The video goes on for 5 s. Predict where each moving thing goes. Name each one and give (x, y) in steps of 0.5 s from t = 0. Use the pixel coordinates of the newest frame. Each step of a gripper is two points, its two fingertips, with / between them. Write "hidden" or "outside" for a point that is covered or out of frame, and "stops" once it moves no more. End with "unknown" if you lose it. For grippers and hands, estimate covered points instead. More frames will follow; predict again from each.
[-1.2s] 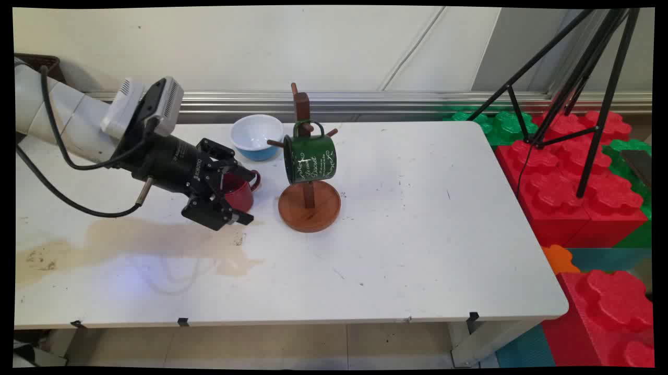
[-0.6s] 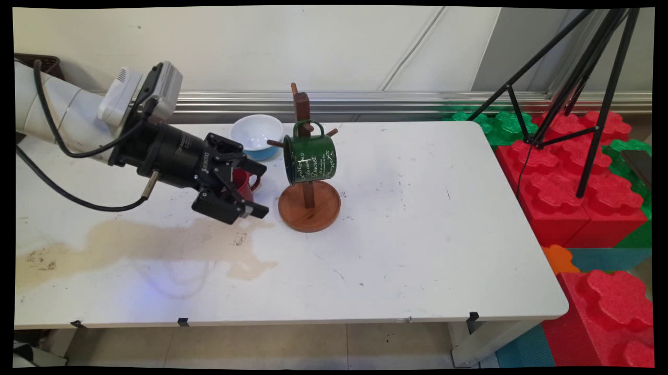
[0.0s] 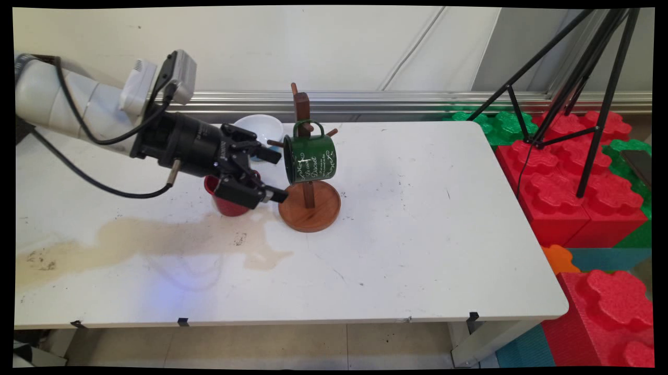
black two-finger gripper: (280, 157)/(286, 197) (290, 156)/(297, 192) (296, 157)/(303, 192) (300, 158)/(307, 189) (304, 160)/(310, 183) (309, 162)/(314, 176) (310, 165)/(313, 172) (312, 167)/(314, 172) (315, 169)/(317, 174) (317, 171)/(319, 177) (314, 180)/(316, 186)

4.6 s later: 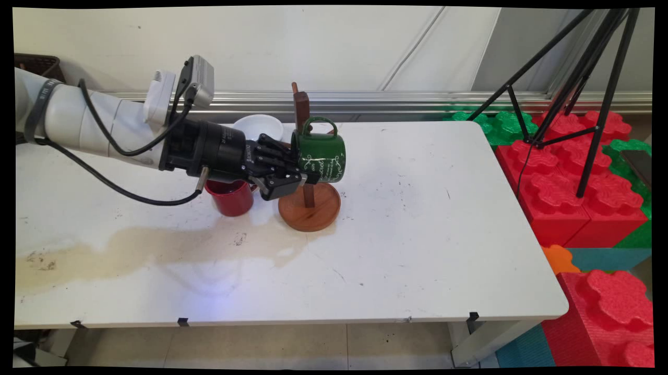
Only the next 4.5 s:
green mug with white lettering: (319, 156) (317, 165) (308, 177) (283, 191) (252, 203) (219, 216) (196, 228) (182, 232) stops
black two-finger gripper: (317, 172)/(319, 177) (313, 182)/(315, 188) (303, 194)/(304, 201) (278, 208)/(276, 214) (244, 219)/(241, 225) (209, 233)/(205, 238) (186, 243)/(182, 248) (175, 247)/(171, 251) (174, 245)/(170, 249) (172, 251)/(168, 257)

